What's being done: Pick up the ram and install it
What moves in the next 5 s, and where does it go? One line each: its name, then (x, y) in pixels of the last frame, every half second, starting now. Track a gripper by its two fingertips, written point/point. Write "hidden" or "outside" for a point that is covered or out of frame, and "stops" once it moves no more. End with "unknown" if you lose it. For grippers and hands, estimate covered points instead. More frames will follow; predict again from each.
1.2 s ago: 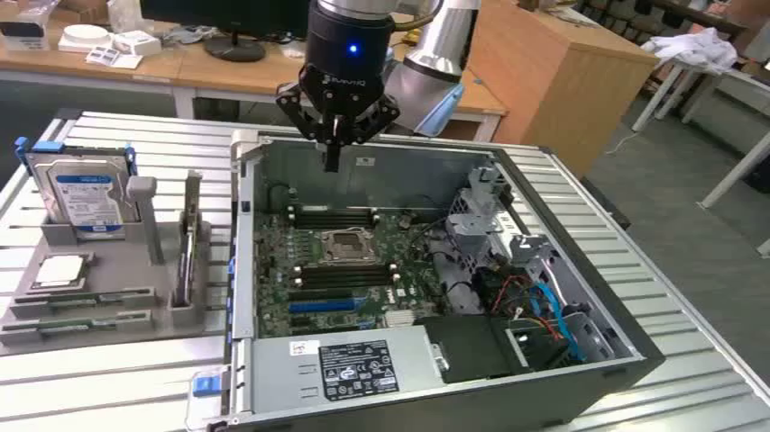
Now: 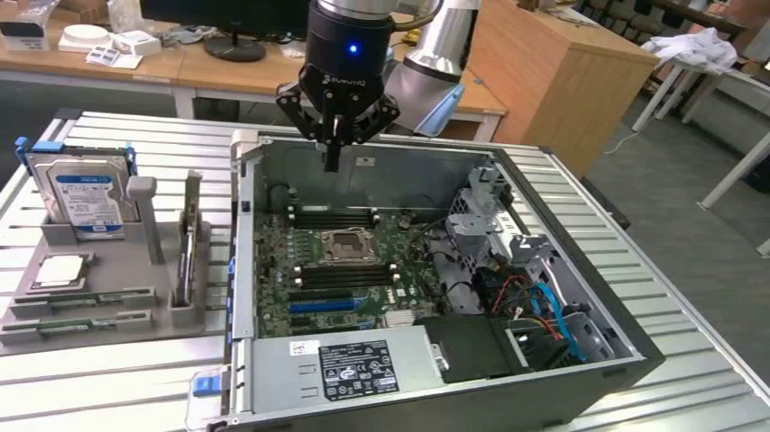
gripper: (330, 167)/(330, 167) (330, 167)/(330, 167) (325, 167)/(324, 167) (312, 166)/(311, 166) (296, 165)/(295, 165) (280, 164)/(279, 164) (266, 164)/(266, 163) (251, 163)/(250, 163) (236, 162)/(235, 162) (220, 161)/(220, 161) (205, 160)/(204, 160)

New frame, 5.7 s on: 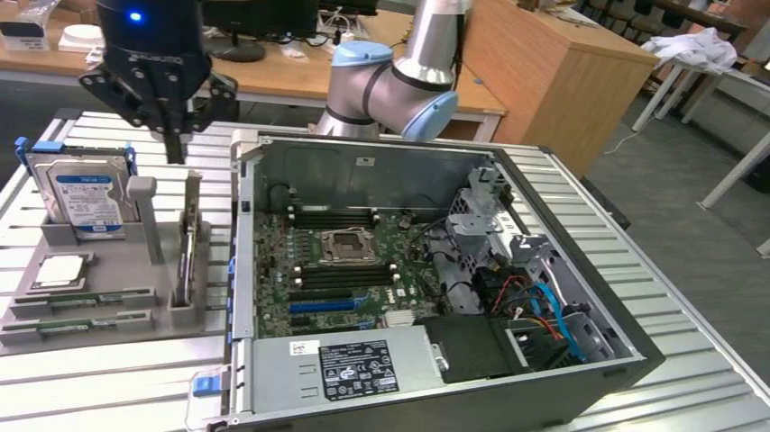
gripper: (178, 158)/(177, 158) (159, 157)/(158, 157) (139, 156)/(138, 156) (119, 155)/(118, 155) (99, 155)/(98, 155) (80, 154)/(79, 154) (69, 154)/(68, 153) (68, 154)/(68, 154) (64, 160)/(64, 160) stops

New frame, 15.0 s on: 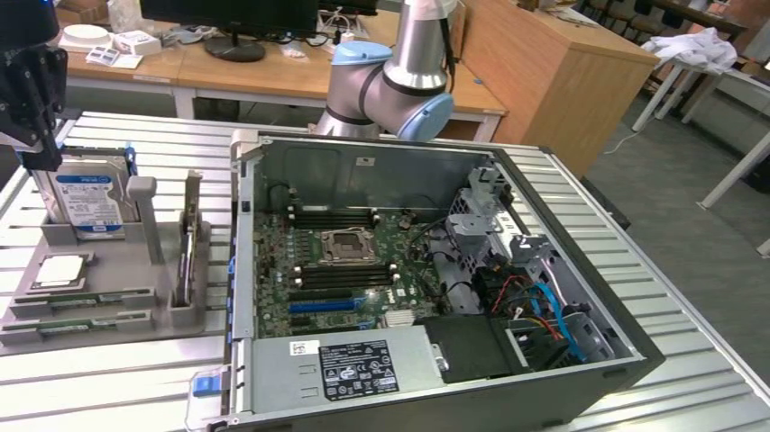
gripper: (47, 165)/(46, 166) (46, 166)/(46, 166) (46, 166)/(45, 166) (46, 166)/(45, 166) (46, 166)/(45, 166) (47, 164)/(45, 168) (49, 160)/(42, 173) (50, 162)/(43, 175) (53, 169)/(46, 182) (56, 177)/(49, 190) (58, 184)/(51, 197)

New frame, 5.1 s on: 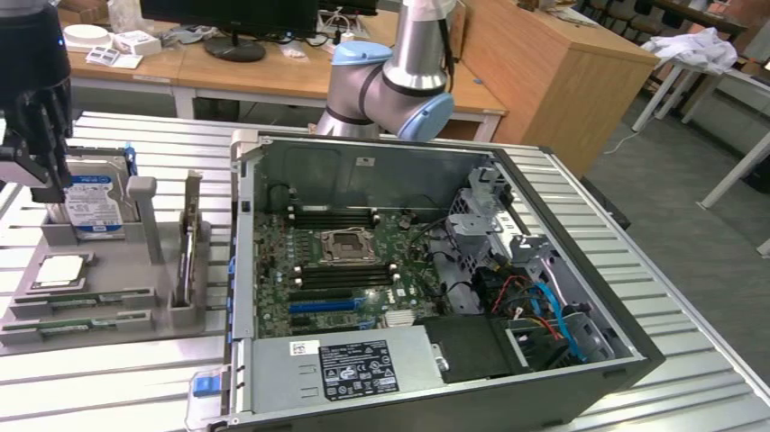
gripper: (59, 185)/(52, 199) (61, 192)/(55, 206) (64, 199)/(57, 213) (67, 206)/(60, 219) (69, 212)/(62, 226) (71, 218)/(65, 232) (73, 224)/(67, 238) (75, 230)/(69, 244) (77, 236)/(71, 250) (78, 242)/(73, 255) (80, 247)/(75, 261)

